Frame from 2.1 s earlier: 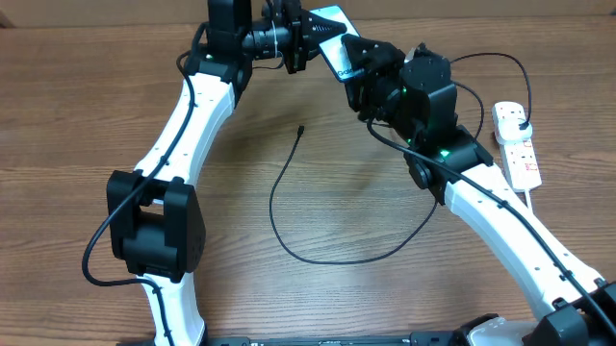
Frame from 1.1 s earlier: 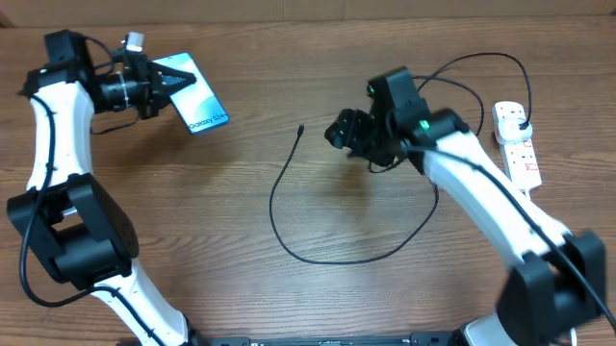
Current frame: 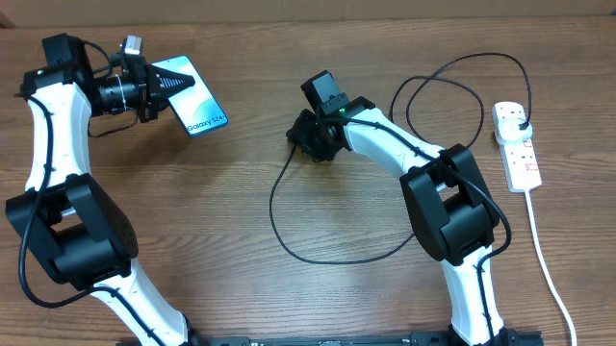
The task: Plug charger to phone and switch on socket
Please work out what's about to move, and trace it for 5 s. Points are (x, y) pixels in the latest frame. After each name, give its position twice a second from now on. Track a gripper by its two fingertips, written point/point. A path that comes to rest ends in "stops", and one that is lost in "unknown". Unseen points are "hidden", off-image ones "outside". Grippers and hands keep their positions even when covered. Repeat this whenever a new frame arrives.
Galaxy smartphone with blue screen: (191, 95) (192, 95) (194, 95) (197, 96) (199, 96) (210, 94) (230, 88) (251, 83) (269, 78) (280, 75) (286, 74)
black charger cable plug: hidden hidden hidden hidden hidden (319, 113) (310, 126) (302, 140) (296, 145) (295, 138) (295, 134)
robot's left gripper: (193, 81)/(193, 80) (195, 81)/(195, 81) (195, 81)/(195, 81) (195, 81)/(195, 81) (195, 82)/(195, 81) (215, 83)/(215, 83) (249, 84)/(249, 84) (272, 72)/(272, 72) (279, 63)/(279, 63) (285, 57)/(285, 57) (296, 58)/(296, 58)
robot's right gripper: (292, 138)/(305, 146) (288, 135)/(299, 143) (289, 134)/(299, 141) (289, 140)/(293, 143) (307, 137)/(307, 137) (329, 117)/(329, 117) (349, 152)/(349, 152) (305, 178)/(305, 178) (297, 165)/(297, 165) (295, 160)/(295, 160) (294, 155)/(294, 155)

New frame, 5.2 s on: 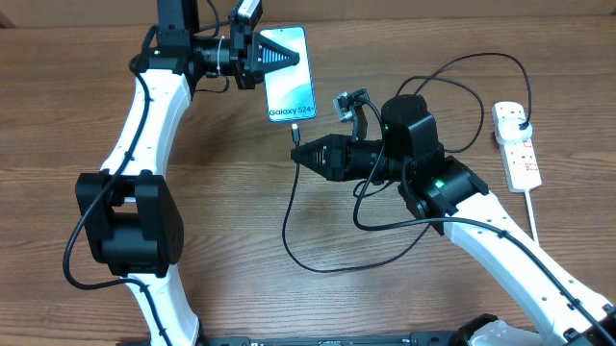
Galaxy smartphone with blue screen: (288, 74) (291, 75) (291, 75) (291, 75) (295, 76) (295, 76) (297, 77) (298, 77) (298, 77) (293, 90) (282, 122)
black charger cable plug: (295, 132) (296, 129) (296, 129) (297, 129) (298, 130) (299, 130) (300, 130) (302, 131) (301, 131) (299, 143) (288, 170)
robot's left gripper: (296, 58)/(296, 58) (300, 59)/(300, 59) (300, 59)/(300, 59) (302, 60)/(302, 60) (304, 61)/(304, 60) (304, 61)/(304, 60) (306, 61)/(306, 61) (308, 61)/(308, 61) (308, 62)/(308, 62) (305, 69)/(305, 69) (283, 113)/(283, 113)
robot's right gripper: (295, 154)/(295, 154) (295, 151)/(295, 151) (295, 151)/(295, 151) (296, 150)/(296, 150) (296, 151)/(296, 151) (296, 150)/(296, 150) (298, 148)/(298, 148) (300, 148)/(300, 148) (300, 146)/(311, 148) (301, 156)/(316, 159) (306, 167)/(323, 170)

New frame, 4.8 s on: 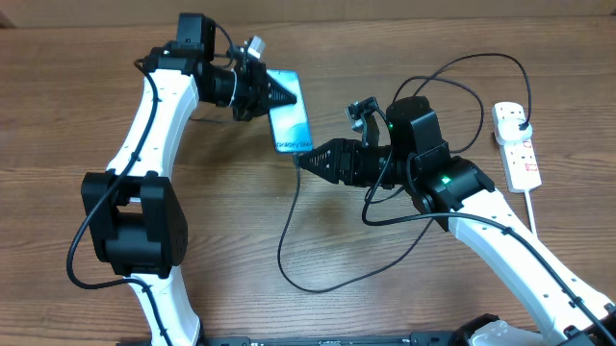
Galaxy smartphone with blue screen: (289, 111) (271, 139) (271, 164) (272, 169) (273, 174) (274, 179) stops
black charger cable plug: (296, 160) (276, 185) (275, 207) (277, 211) (278, 215) (279, 219) stops
robot's left gripper: (292, 101)/(292, 101) (276, 131)/(277, 131) (276, 155)/(276, 155) (276, 158)/(277, 158) (276, 163)/(277, 163) (278, 169)/(279, 169) (274, 172)/(281, 168) (272, 174)/(281, 169) (266, 175)/(277, 169) (255, 175)/(269, 170) (246, 176)/(258, 172)
robot's right gripper: (303, 162)/(319, 164) (310, 171)/(328, 174) (313, 172)/(332, 176) (314, 172)/(333, 175) (314, 172)/(334, 176) (315, 172)/(334, 176) (315, 172)/(334, 176) (315, 172)/(334, 176) (315, 172)/(334, 176) (315, 173)/(334, 176) (317, 178)/(336, 180)

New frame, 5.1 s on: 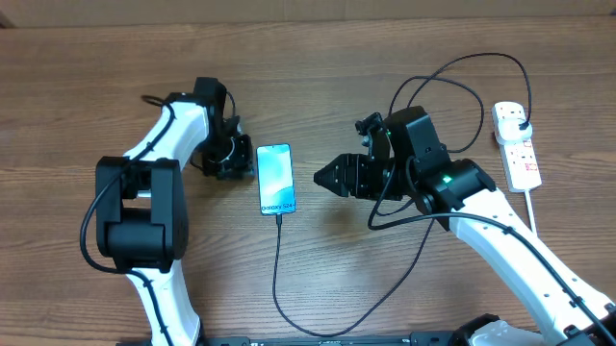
robot's left gripper: (240, 176)/(252, 173) (216, 107)/(233, 103) (185, 97)/(224, 91) (177, 104)/(232, 94) stops
robot's right gripper: (319, 178)/(338, 181) (369, 171)/(386, 175) (480, 133)/(480, 133) (568, 127)/(568, 127) (550, 138)/(550, 138) (547, 137)/(547, 137) (534, 141)/(534, 141) (532, 141)/(532, 141) stops

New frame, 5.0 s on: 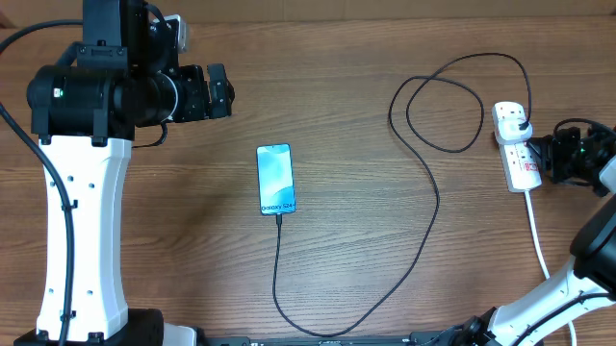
robot's right gripper: (529, 142)/(529, 142) (529, 142)/(529, 142) (529, 142)/(529, 142) (528, 143)/(528, 143) (523, 145)/(523, 145) (543, 155)/(543, 155) (592, 137)/(592, 137) (552, 112)/(552, 112) (458, 124)/(458, 124) (409, 137)/(460, 144) (413, 139)/(464, 147)

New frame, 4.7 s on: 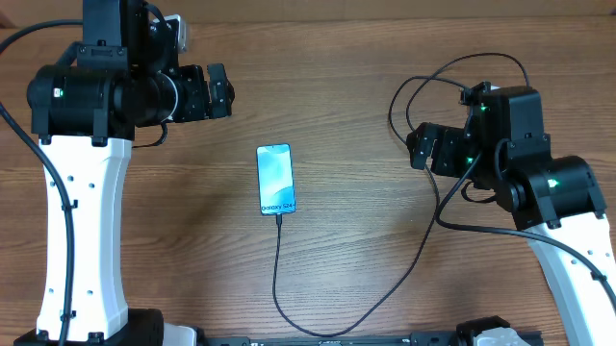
robot's left gripper: (177, 103)/(232, 94) (177, 103)/(232, 94) (177, 103)/(232, 94) (176, 103)/(231, 94) (176, 103)/(231, 94) (176, 103)/(231, 94) (176, 103)/(231, 94) (173, 121)/(229, 112) (163, 223)/(219, 216) (164, 199)/(218, 196) (168, 195)/(220, 196)
robot's right gripper: (412, 140)/(463, 148) (411, 122)/(463, 128) (440, 126)/(492, 121) (425, 192)/(473, 180) (421, 202)/(467, 189) stops

